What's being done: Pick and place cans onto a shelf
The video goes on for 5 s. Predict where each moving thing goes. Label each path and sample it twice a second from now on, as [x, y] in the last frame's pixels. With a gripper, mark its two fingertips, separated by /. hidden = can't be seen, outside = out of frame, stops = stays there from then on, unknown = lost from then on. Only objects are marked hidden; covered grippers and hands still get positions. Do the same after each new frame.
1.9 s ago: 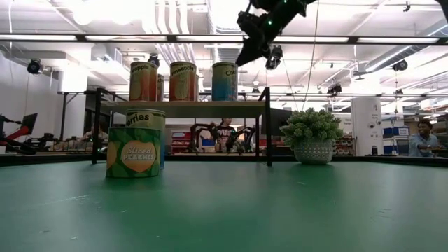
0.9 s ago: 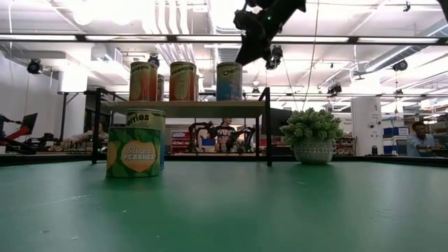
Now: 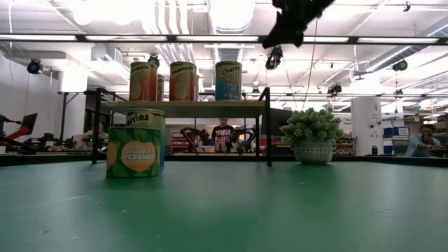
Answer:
blue cherries can: [146, 139] [146, 139] [146, 139] [146, 139] [146, 139] [146, 139] [146, 139] [146, 139] [146, 139] [158, 139] [177, 139]
robot's left gripper: outside outside outside outside outside outside outside outside [133, 69]/[133, 69] [126, 111]/[126, 111] [159, 116]/[159, 116]
robot's right gripper: [262, 47]/[262, 47] [263, 77]/[263, 77] [262, 77]/[262, 78] [254, 67]/[254, 68] [264, 56]/[264, 56] [273, 38]/[273, 38] [303, 25]/[303, 25] [318, 24]/[318, 25] [306, 47]/[306, 47] [287, 58]/[287, 59] [288, 63]/[288, 63]

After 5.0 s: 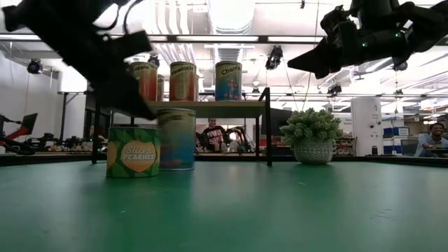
blue cherries can: [176, 139] [193, 139] [198, 139] [209, 139] [210, 139] [212, 137] [219, 121] [237, 63] [250, 26] [247, 58] [240, 85]
robot's left gripper: [154, 118]/[154, 118] [167, 111]/[167, 111] [177, 122]/[177, 122] [186, 128]/[186, 128] [188, 129]/[188, 129] [190, 128]/[190, 128] [190, 122]/[190, 122] [175, 44]/[175, 44] [166, 10]/[166, 10] [166, 13]/[166, 13] [165, 15]/[165, 15]
robot's right gripper: [288, 62]/[288, 63] [291, 74]/[291, 74] [290, 78]/[290, 78] [265, 103]/[263, 107] [246, 123]/[240, 130] [218, 129]/[215, 135] [218, 121]/[215, 127] [247, 41]/[241, 57] [247, 1]/[248, 12] [247, 58]/[249, 64] [237, 78]/[239, 85]

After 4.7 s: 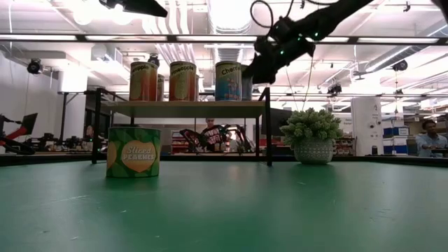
blue cherries can: [228, 81] [228, 81] [228, 81] [228, 81] [228, 81] [228, 81] [220, 80] [216, 80] [216, 80] [218, 80] [222, 81]
blue cherries can: [242, 83] [239, 86] [237, 87] [237, 87] [237, 87] hidden [226, 87] stops
robot's right gripper: [240, 77]/[243, 82] [236, 80]/[238, 88] [238, 72]/[240, 82] [254, 66]/[255, 71] [245, 95]/[245, 96] [243, 84]/[243, 84] [239, 77]/[239, 77] [240, 74]/[240, 74] [217, 46]/[217, 47] [219, 68]/[219, 68] [222, 67]/[222, 67]

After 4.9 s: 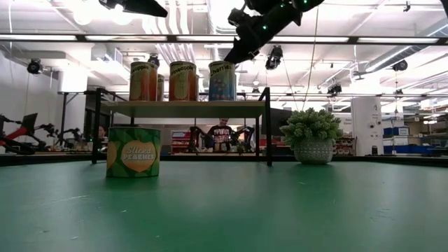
robot's left gripper: [166, 13]/[166, 13] [166, 13]/[166, 13] [166, 13]/[166, 13] [171, 0]/[171, 0] [151, 49]/[151, 49] [151, 64]/[151, 64] [145, 69]/[145, 69] [144, 64]/[144, 64] [154, 65]/[154, 65] [153, 79]/[153, 79] [151, 78]/[151, 78]
robot's right gripper: [222, 68]/[222, 68] [225, 48]/[225, 48] [248, 72]/[248, 72] [254, 53]/[254, 53] [279, 54]/[279, 54] [287, 51]/[287, 51] stops

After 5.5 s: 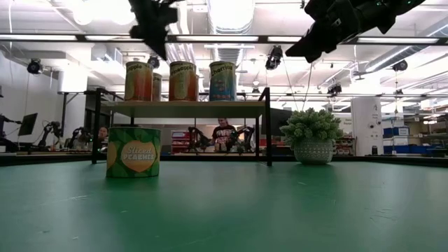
robot's left gripper: [166, 60]/[166, 60] [184, 59]/[184, 59] [183, 69]/[183, 69] [180, 68]/[180, 68] [189, 56]/[189, 56] [191, 74]/[191, 74] [184, 78]/[184, 78] [183, 71]/[183, 71] [186, 61]/[186, 61] [177, 65]/[177, 65] [173, 67]/[173, 67]

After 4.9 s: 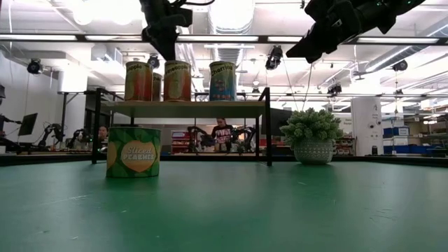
robot's left gripper: [174, 66]/[174, 66] [169, 68]/[169, 68] [170, 63]/[170, 63] [175, 39]/[175, 39] [168, 16]/[168, 16] [143, 3]/[143, 3] [137, 12]/[137, 12] stops
robot's right gripper: [286, 53]/[286, 53] [286, 53]/[286, 53] [286, 53]/[286, 53] [286, 53]/[286, 53] [277, 43]/[277, 43] [248, 37]/[248, 37] [223, 37]/[223, 37] [215, 53]/[215, 53] [221, 63]/[221, 63] [219, 67]/[220, 67] [214, 69]/[214, 69]

